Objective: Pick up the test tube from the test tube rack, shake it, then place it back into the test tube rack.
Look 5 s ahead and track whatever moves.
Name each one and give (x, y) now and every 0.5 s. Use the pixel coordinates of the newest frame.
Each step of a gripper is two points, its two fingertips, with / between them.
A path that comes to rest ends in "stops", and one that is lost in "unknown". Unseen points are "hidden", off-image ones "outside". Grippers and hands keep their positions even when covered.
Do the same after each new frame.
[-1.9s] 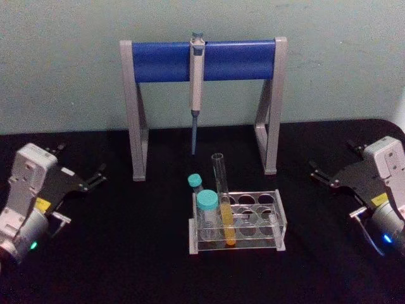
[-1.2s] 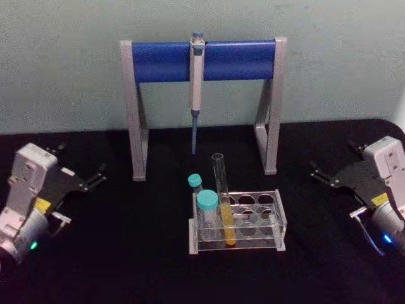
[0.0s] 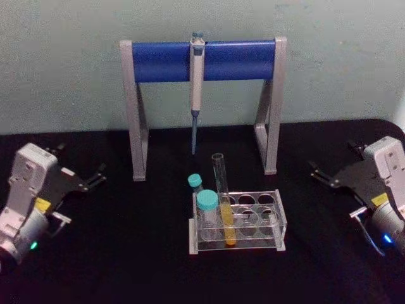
robot's right gripper: (314, 162)/(350, 142) (314, 162)/(351, 142) (303, 170)/(339, 150) (274, 183)/(307, 161) (242, 195)/(268, 169) (221, 190)/(244, 163) (211, 188)/(233, 160) (208, 191)/(230, 164) (208, 193)/(230, 165) (210, 188)/(226, 167) (216, 181)/(222, 174)

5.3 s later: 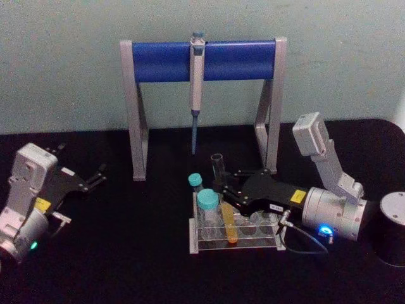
glass test tube with orange liquid: (225, 198) (225, 196) (229, 197) (233, 187) (241, 158) (245, 141) (251, 130) (264, 138) (252, 157) (254, 142) (254, 146)
robot's right gripper: (217, 181)/(222, 174) (218, 179)/(223, 173) (225, 180)/(230, 174) (231, 172)/(236, 165) (240, 139)/(246, 132) (247, 115)/(254, 109) (248, 112)/(254, 106) (268, 125)/(275, 119) (245, 141)/(251, 134) (250, 120)/(257, 114) (264, 120)/(270, 114)

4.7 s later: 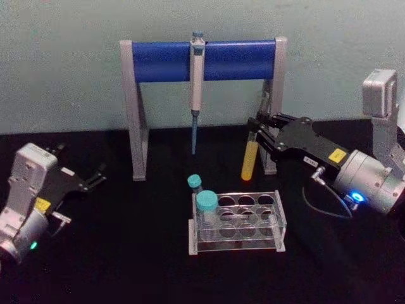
glass test tube with orange liquid: (255, 136) (253, 152) (252, 168) (253, 150) (256, 136) (259, 141) (253, 159) (246, 153) (250, 140) (254, 137) (251, 141)
robot's right gripper: (254, 119)/(260, 113) (271, 127)/(278, 121) (248, 150)/(255, 143) (242, 126)/(249, 120) (253, 119)/(260, 113) (263, 121)/(270, 116) (262, 146)/(269, 139) (237, 137)/(243, 130) (251, 120)/(258, 114) stops

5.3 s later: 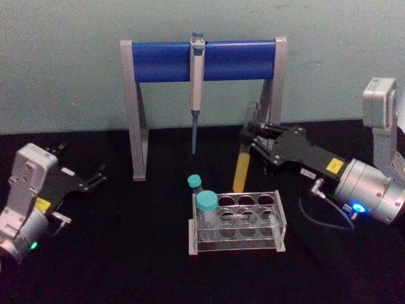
glass test tube with orange liquid: (246, 147) (239, 163) (233, 177) (232, 182) (231, 187) (230, 193) (230, 197) (231, 200) (232, 201) (229, 200) (224, 199)
robot's right gripper: (244, 132)/(250, 125) (234, 155)/(239, 147) (231, 161)/(236, 154) (229, 167)/(234, 159) (228, 171)/(233, 164) (226, 178)/(232, 171) (226, 183)/(231, 176) (227, 185)/(232, 179) (227, 185)/(232, 179) (224, 188)/(233, 177) (219, 195)/(238, 170)

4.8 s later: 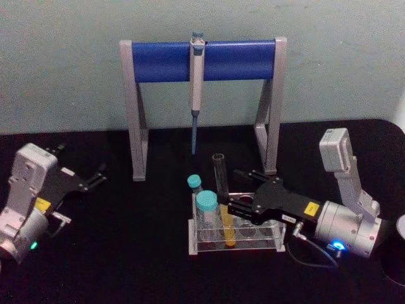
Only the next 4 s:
robot's right gripper: (221, 192)/(236, 173) (218, 197)/(240, 169) (219, 185)/(241, 156) (256, 129)/(290, 106) (294, 139)/(332, 129) (296, 173)/(333, 166) (293, 184)/(329, 177) stops

